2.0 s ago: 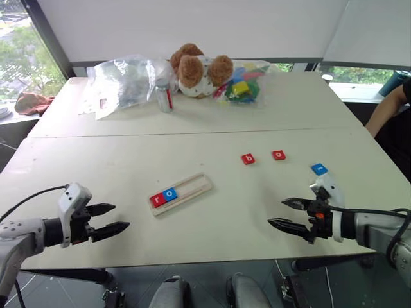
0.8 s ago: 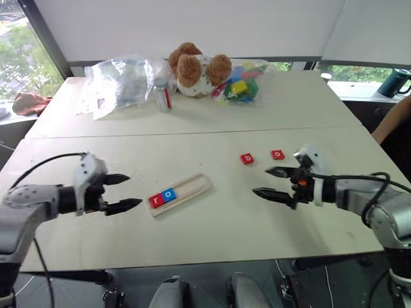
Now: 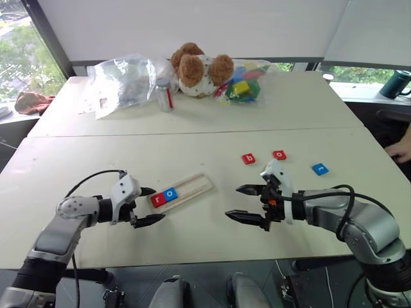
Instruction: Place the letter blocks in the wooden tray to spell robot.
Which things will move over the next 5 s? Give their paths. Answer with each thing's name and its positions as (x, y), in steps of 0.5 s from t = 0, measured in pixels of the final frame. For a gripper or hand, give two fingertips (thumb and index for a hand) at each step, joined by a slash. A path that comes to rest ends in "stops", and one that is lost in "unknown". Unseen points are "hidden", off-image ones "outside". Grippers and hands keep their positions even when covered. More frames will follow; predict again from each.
wooden tray: (180, 194) (180, 194) (205, 193) (218, 193) stops
red letter r block: (157, 200) (157, 200) (181, 194) (194, 191) stops
blue letter o block: (170, 194) (170, 194) (194, 192) (207, 191) stops
red letter b block: (248, 158) (248, 158) (248, 158) (248, 158) (248, 158) (253, 161) (280, 179) (286, 188) (287, 188) (288, 189) (269, 179)
left gripper: (157, 191)/(166, 215) (158, 190)/(166, 210) (183, 185)/(186, 206) (198, 180)/(198, 205) (161, 163)/(168, 188) (160, 165)/(169, 190) (187, 170)/(192, 199) (190, 173)/(194, 201) (184, 173)/(189, 201) (179, 173)/(183, 201) (168, 173)/(172, 200)
right gripper: (235, 190)/(225, 213) (238, 187)/(227, 210) (265, 173)/(247, 187) (276, 162)/(254, 173) (257, 153)/(238, 165) (257, 157)/(247, 163) (285, 177)/(273, 179) (291, 184)/(280, 190) (290, 182)/(281, 196) (289, 179)/(283, 201) (270, 173)/(266, 186)

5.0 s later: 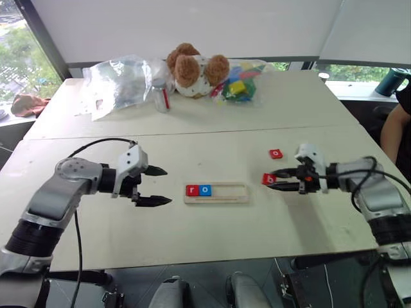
red letter b block: (269, 179) (227, 187) (222, 190) (216, 191) stops
red letter o block: (279, 155) (279, 155) (279, 155) (279, 155) (279, 155) (279, 155) (279, 155) (279, 155) (286, 162) (280, 187) (279, 188)
left gripper: (168, 173)/(172, 200) (162, 176)/(167, 203) (164, 176)/(170, 203) (166, 176)/(171, 202) (166, 175)/(172, 201) (180, 166)/(186, 194) (192, 154)/(200, 182) (192, 156)/(200, 183) (197, 161)/(203, 188) (198, 164)/(202, 191) (186, 168)/(190, 195)
right gripper: (270, 173)/(266, 186) (226, 180)/(226, 193) (222, 183)/(223, 196) (216, 184)/(216, 197) (215, 175)/(215, 200) (290, 122)/(266, 132) (286, 151)/(268, 153) (286, 152)/(272, 152) (293, 159)/(280, 160) (292, 175)/(273, 177) (291, 166)/(273, 178)

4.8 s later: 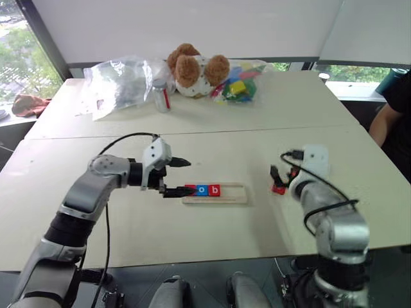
red letter o block: (279, 188) (279, 188) (261, 182) (242, 177) (233, 188) (229, 191) stops
left gripper: (191, 164)/(196, 191) (177, 173)/(180, 202) (175, 171)/(179, 200) (173, 169)/(177, 197) (171, 174)/(176, 202) (173, 176)/(177, 204) (173, 175)/(178, 203) (173, 174)/(178, 202) (173, 174)/(179, 201) (178, 172)/(184, 200) (195, 167)/(200, 196)
right gripper: (297, 162)/(272, 166) (281, 173)/(274, 197) (262, 171)/(257, 191) (242, 170)/(239, 185) (232, 181)/(231, 195) (227, 182)/(227, 197) (224, 174)/(224, 196) (222, 171)/(223, 198) (223, 173)/(224, 200) (239, 152)/(232, 177) (305, 150)/(284, 163)
human hand: outside outside outside (367, 126)/(360, 123) (394, 120)/(387, 121) (405, 118)/(397, 118) outside outside (378, 140)/(372, 137) stops

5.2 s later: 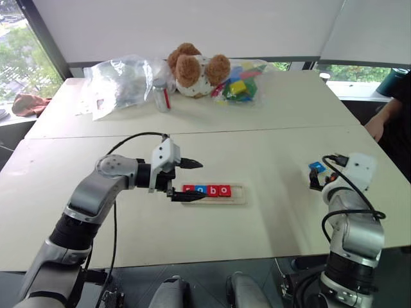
blue letter t block: (319, 169) (319, 169) hidden hidden (260, 187) (260, 188) (259, 188) (254, 187) (247, 185) (243, 188) (237, 190)
left gripper: (204, 166)/(207, 195) (203, 167)/(209, 195) (201, 167)/(207, 195) (199, 169)/(206, 196) (192, 167)/(198, 195) (191, 167)/(198, 195) (179, 166)/(183, 193) (175, 168)/(179, 196) (171, 169)/(175, 197) stops
right gripper: (338, 160)/(313, 167) (319, 158)/(297, 170) (313, 156)/(296, 164) (307, 153)/(295, 157) (266, 180)/(254, 189) (267, 175)/(244, 185) (283, 169)/(270, 191) (267, 175)/(261, 196) (252, 177)/(249, 193) (243, 180)/(243, 195) (238, 183)/(238, 197)

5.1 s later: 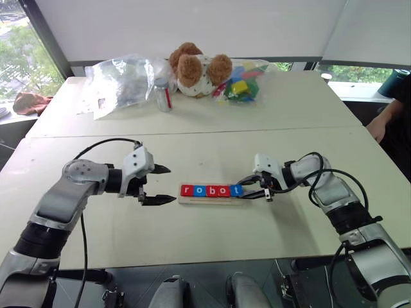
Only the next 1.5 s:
right gripper: (237, 184)/(237, 198) (231, 177)/(234, 205) (233, 170)/(234, 196) (235, 164)/(234, 189)

